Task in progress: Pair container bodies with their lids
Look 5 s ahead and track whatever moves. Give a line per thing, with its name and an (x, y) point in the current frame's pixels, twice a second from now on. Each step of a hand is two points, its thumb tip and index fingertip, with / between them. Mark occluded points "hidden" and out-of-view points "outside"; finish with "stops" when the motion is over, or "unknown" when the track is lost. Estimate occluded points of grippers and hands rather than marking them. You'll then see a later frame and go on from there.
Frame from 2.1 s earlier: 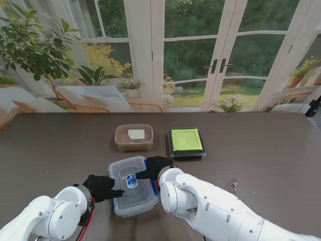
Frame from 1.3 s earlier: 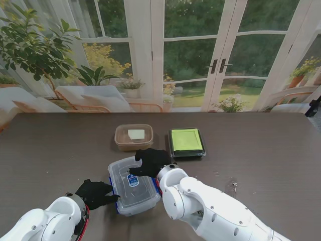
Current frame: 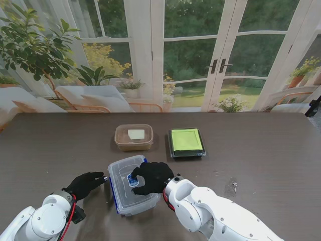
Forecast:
clear container with blue-latched lid: (133, 186) (133, 186) (133, 186) (133, 187) (132, 188) (130, 190) (130, 192) (134, 190) (138, 190) stops
left hand: (107, 178)/(103, 174) (108, 175)/(105, 177) (111, 172)/(108, 176) (112, 170)/(108, 175) (109, 169)/(106, 177) (105, 167)/(104, 179) (107, 172)/(103, 183) (114, 168)/(109, 179) (119, 170)/(113, 179) (115, 175)/(111, 184) (114, 177)/(110, 185)
right hand: (132, 191)/(132, 177) (132, 191)/(132, 177) (131, 192)/(132, 178) (130, 193)/(130, 178) (129, 195)/(129, 180) (127, 196)/(127, 181) (128, 199)/(126, 183) (131, 200)/(129, 177) (133, 197)/(131, 173) (129, 200)/(127, 175) (128, 200)/(126, 176)

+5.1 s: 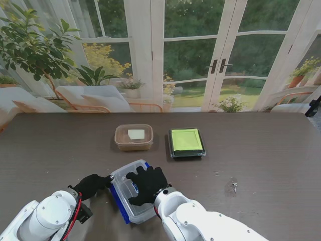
left hand: (113, 177)/(110, 185) (114, 177)/(110, 186) (111, 179)/(110, 188) (112, 178)/(109, 183) (114, 174)/(111, 186) (114, 173)/(111, 187) (110, 174)/(107, 188) (110, 175)/(108, 189) stops
right hand: (128, 200)/(126, 176) (128, 201)/(126, 177) (128, 202)/(126, 178) (127, 202)/(126, 178) (127, 202)/(125, 177) (127, 202)/(125, 177) (126, 203)/(125, 178) (123, 204)/(125, 180) (121, 211)/(126, 182) (118, 221)/(124, 185) (117, 223)/(122, 187)

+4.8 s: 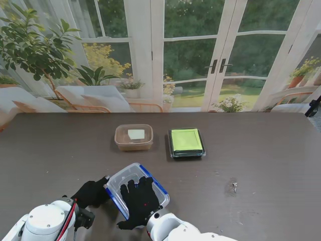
left hand: (108, 177)/(107, 191) (108, 177)/(107, 191) (107, 177)/(108, 191) (106, 177)/(109, 192) (105, 175)/(108, 190) (103, 173)/(105, 186) (104, 167)/(106, 176) (109, 165)/(107, 170) (115, 171)/(110, 167) (117, 177)/(111, 171) (119, 179)/(112, 173)
right hand: (117, 225)/(122, 187) (117, 219)/(120, 186) (117, 216)/(119, 185) (117, 212)/(117, 185) (117, 210)/(115, 184) (116, 208)/(114, 185) (116, 204)/(115, 183) (124, 198)/(123, 178) (143, 189)/(146, 171) (164, 185)/(172, 172) (160, 194)/(169, 183)

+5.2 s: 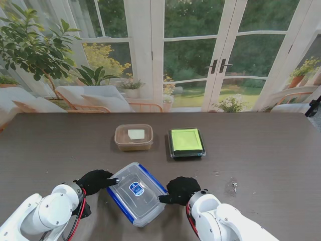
clear container with blue-latched lid: (137, 194) (131, 195) (121, 198) (117, 202) (119, 205) (120, 205) (119, 202) (115, 197) (111, 192) (99, 186) (92, 177)
left hand: (119, 181)/(112, 175) (115, 183)/(105, 178) (104, 189)/(92, 184) (99, 194)/(87, 189) (101, 195)/(90, 190) (102, 195)/(91, 190) (101, 194)/(89, 189) (98, 192)/(84, 188) (94, 191)/(79, 187) (83, 185)/(69, 182) (77, 177)/(63, 174)
right hand: (159, 198)/(168, 188) (150, 197)/(159, 184) (134, 193)/(143, 179) (129, 187)/(137, 173) (143, 191)/(154, 179) (147, 211)/(158, 200) (139, 216)/(149, 204) (136, 207)/(146, 195) (131, 200)/(141, 188) (118, 192)/(128, 179) (108, 181)/(119, 168)

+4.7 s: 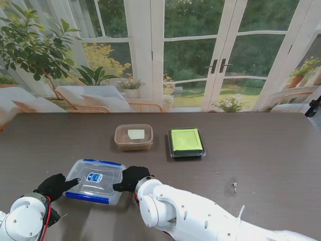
clear container with blue-latched lid: (95, 182) (89, 174) (82, 170) (77, 167) (76, 161) (78, 157) (80, 156) (82, 155) (81, 155) (79, 155) (77, 155)
left hand: (80, 180)/(65, 177) (75, 175)/(60, 171) (69, 170)/(54, 167) (65, 165)/(50, 161) (65, 158)/(50, 155) (66, 156)/(52, 152) (67, 155)/(53, 152) (69, 155)/(55, 151) (65, 157)/(52, 153) (63, 160)/(50, 156) (62, 164)/(49, 159)
right hand: (112, 187)/(123, 174) (105, 176)/(116, 163) (97, 171)/(108, 158) (91, 168)/(101, 155) (88, 164)/(97, 149) (89, 162)/(99, 147) (92, 161)/(102, 145) (95, 160)/(104, 144) (94, 163)/(104, 145) (92, 159)/(101, 139) (90, 157)/(99, 135)

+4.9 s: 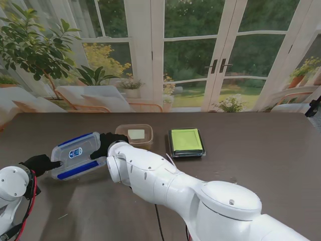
left hand: (62, 163)/(49, 159) (62, 166)/(49, 161) (61, 167)/(49, 162) (59, 163)/(50, 158) (59, 162)/(52, 155) (64, 160)/(59, 148) (81, 160)/(78, 145) (103, 164)/(100, 146) (128, 171)/(125, 152) (146, 173)/(144, 155) (149, 173)/(146, 156)
right hand: (91, 157)/(100, 136) (86, 157)/(95, 132) (93, 162)/(101, 140) (98, 165)/(106, 143) (99, 162)/(107, 141) (104, 159)/(112, 138) (126, 153)/(133, 134) (150, 152)/(155, 135) (169, 161)/(173, 145) (182, 171)/(185, 155) (186, 173)/(188, 159)

